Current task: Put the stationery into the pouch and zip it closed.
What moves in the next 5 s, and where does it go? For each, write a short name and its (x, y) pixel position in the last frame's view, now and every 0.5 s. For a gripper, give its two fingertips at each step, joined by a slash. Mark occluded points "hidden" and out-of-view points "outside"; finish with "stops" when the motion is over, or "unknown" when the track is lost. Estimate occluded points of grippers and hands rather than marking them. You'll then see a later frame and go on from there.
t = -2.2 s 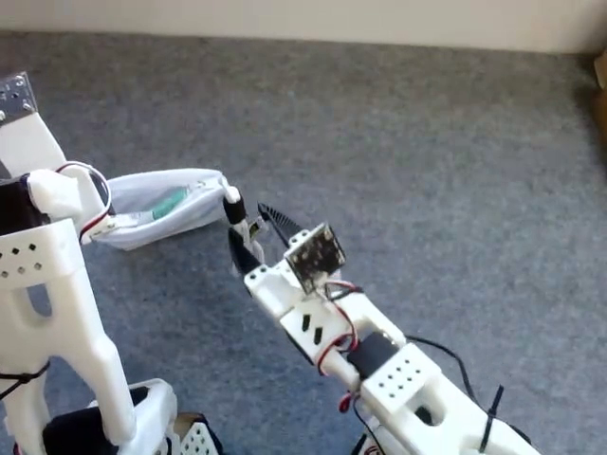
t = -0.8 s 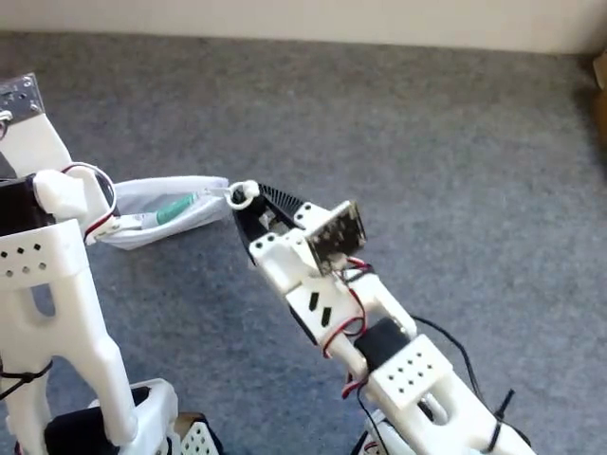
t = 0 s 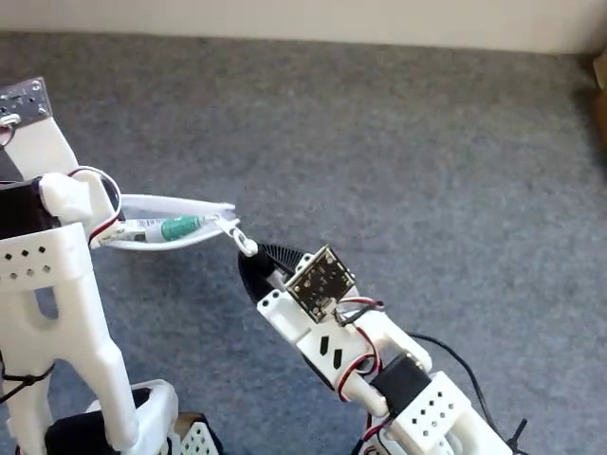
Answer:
translucent zipper pouch: (160, 220) (164, 218) (200, 210) (245, 205) (290, 206) (301, 199) (299, 194) (296, 198) (286, 214) (294, 223) (293, 225)
green and white glue stick: (178, 227) (179, 227) (209, 224) (253, 229) hidden hidden hidden hidden (330, 225) (339, 222) (338, 223)
slim beige craft knife: (123, 232) (123, 225) hidden hidden hidden hidden hidden hidden (306, 188) (309, 189) (302, 193)
white cable with black wrap: (285, 287) (290, 295) (295, 306) (297, 311) (297, 312) (298, 312) (299, 316) (303, 325) (312, 338) (328, 355) (336, 367)
left gripper: (96, 218)/(103, 213) (97, 213)/(105, 209) (136, 199)/(149, 199) (194, 194)/(220, 204) (242, 198)/(276, 217) (250, 196)/(284, 214) (241, 191)/(277, 204) (226, 193)/(263, 202) (188, 217)/(220, 227) (162, 239)/(194, 247) (139, 260)/(174, 262)
right gripper: (240, 250)/(255, 244) (243, 261)/(258, 252) (251, 273)/(267, 264) (255, 278)/(270, 269) (255, 280)/(270, 270) (255, 281)/(270, 271) (258, 286)/(273, 276) (264, 296)/(278, 286) (277, 309)/(291, 299) (306, 324)/(319, 314) (305, 325)/(318, 316)

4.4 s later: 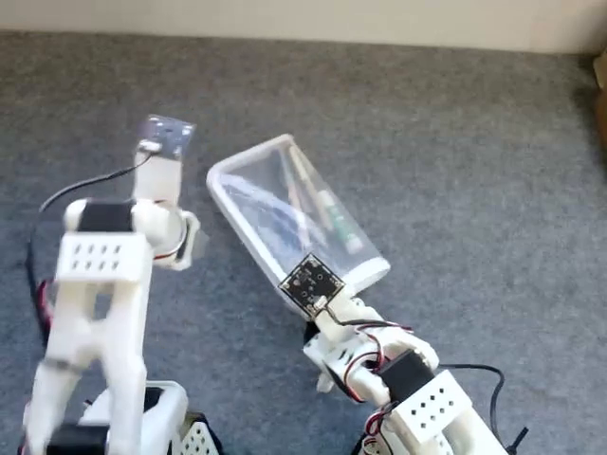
translucent zipper pouch: (294, 223) (293, 224) (292, 226) (292, 227) (292, 227) (292, 227) (296, 215) (299, 205) stops
green and white glue stick: (340, 222) (338, 223) (337, 224) (337, 224) (337, 224) (337, 224) (339, 214) (341, 205) (343, 206) (345, 210) (346, 215)
slim beige craft knife: (310, 188) (304, 192) (297, 196) (296, 198) (295, 198) (295, 199) (297, 191) (299, 184) stops
blue pen: (287, 207) (286, 209) (285, 211) (285, 211) (285, 211) (285, 211) (289, 199) (292, 188) (293, 187) stops
white cable with black wrap: (326, 353) (334, 365) (342, 377) (343, 379) (343, 379) (343, 379) (345, 358) (347, 338) (346, 335) stops
left gripper: (167, 235)/(198, 245) (144, 256)/(178, 259) (120, 276)/(158, 273) (116, 281)/(154, 275) (116, 282)/(155, 275) (117, 282)/(156, 274) (167, 249)/(211, 272) (229, 227)/(267, 278) (262, 228)/(290, 274) (282, 230)/(303, 282) (297, 240)/(314, 288)
right gripper: (306, 323)/(319, 314) (305, 325)/(318, 316) (305, 327)/(317, 318) (303, 327)/(315, 319) (301, 328)/(314, 319) (299, 328)/(312, 319) (316, 306)/(330, 300) (330, 287)/(344, 282) (330, 287)/(345, 282) (329, 289)/(346, 280) (329, 293)/(345, 283)

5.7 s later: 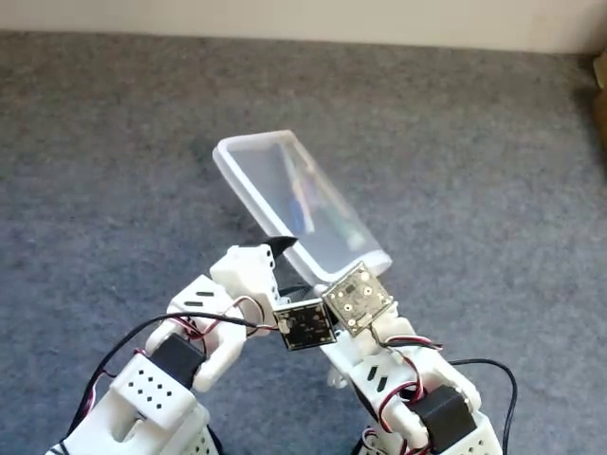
translucent zipper pouch: (299, 209) (293, 211) (296, 210) (300, 203) (299, 198) (298, 197) (293, 194) (288, 191) (284, 188) (279, 190) (269, 202)
green and white glue stick: (341, 221) (335, 227) (340, 216) (341, 190) (327, 182) (309, 181) (304, 179) (299, 176) (294, 174) (290, 176) (279, 187)
slim beige craft knife: (299, 188) (293, 193) (296, 192) (295, 183) (289, 179) (282, 181) (277, 178) (272, 176) (267, 173) (262, 174) (251, 186)
blue pen: (293, 196) (287, 200) (287, 203) (286, 195) (281, 192) (271, 192) (266, 190) (261, 188) (256, 187) (252, 189) (241, 200)
white cable with black wrap: (336, 339) (328, 344) (333, 338) (350, 312) (365, 297) (376, 292) (384, 284) (392, 276) (396, 272) stops
left gripper: (299, 239)/(313, 286) (299, 250)/(306, 298) (299, 252)/(298, 283) (298, 248)/(296, 267) (295, 239)/(295, 258) (294, 237)/(294, 256) (286, 234)/(287, 253) (278, 231)/(281, 250) (269, 228)/(273, 247) (263, 231)/(267, 251) (252, 245)/(256, 265)
right gripper: (313, 300)/(328, 290) (303, 307)/(320, 297) (310, 300)/(327, 288) (331, 277)/(349, 263) (347, 260)/(365, 250) (358, 254)/(377, 246) (364, 251)/(383, 242) (371, 248)/(389, 239) (373, 246)/(391, 238) stops

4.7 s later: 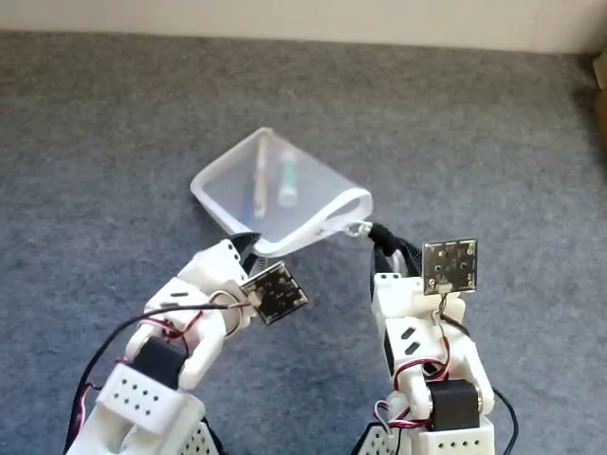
translucent zipper pouch: (278, 191) (263, 209) (261, 212) (257, 217) (257, 217) (257, 216) (259, 218) (262, 227) (257, 239) (251, 253) (249, 256)
green and white glue stick: (288, 177) (272, 193) (271, 197) (268, 202) (267, 201) (266, 200) (266, 201) (285, 219) (294, 231) (281, 240) (278, 242)
slim beige craft knife: (261, 176) (245, 192) (244, 196) (240, 201) (239, 201) (239, 201) (240, 202) (255, 203) (258, 210) (245, 222) (242, 224)
blue pen: (250, 191) (234, 207) (232, 209) (229, 215) (228, 215) (228, 215) (229, 217) (242, 214) (243, 225) (227, 240) (224, 243)
white cable with black wrap: (396, 270) (397, 269) (409, 267) (421, 264) (411, 268) (401, 273) (392, 281) (386, 304) (383, 315) stops
left gripper: (262, 234)/(266, 254) (246, 252)/(249, 272) (243, 255)/(248, 275) (239, 259)/(240, 278) (237, 259)/(241, 277) (236, 260)/(241, 277) (230, 262)/(250, 284) (213, 258)/(277, 302) (212, 252)/(282, 284) (174, 244)/(236, 255) (131, 255)/(163, 255)
right gripper: (375, 246)/(394, 236) (376, 246)/(395, 236) (389, 242)/(409, 234) (409, 243)/(428, 234) (399, 251)/(417, 243) (389, 260)/(406, 252) (377, 268)/(393, 260) (357, 282)/(372, 277) (348, 283)/(369, 284) (349, 281)/(373, 283) (348, 283)/(365, 282)

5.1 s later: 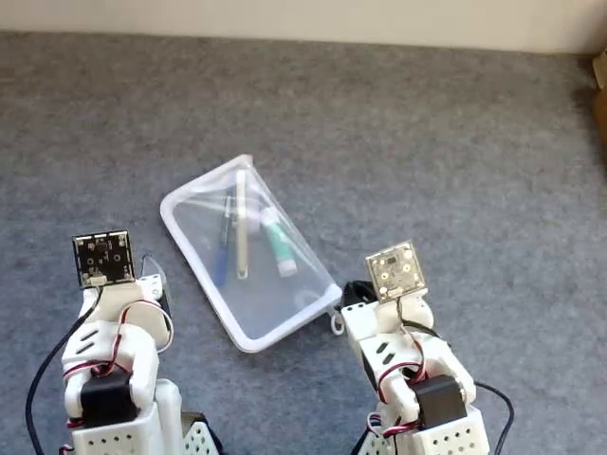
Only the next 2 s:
left gripper: (123, 258)/(147, 256) (133, 275)/(154, 278) (142, 289)/(158, 294) (145, 301)/(158, 304) (146, 302)/(158, 305)
right gripper: (347, 283)/(363, 282) (374, 290)/(388, 288) (387, 304)/(401, 302) (391, 323)/(404, 319) (391, 323)/(404, 319)

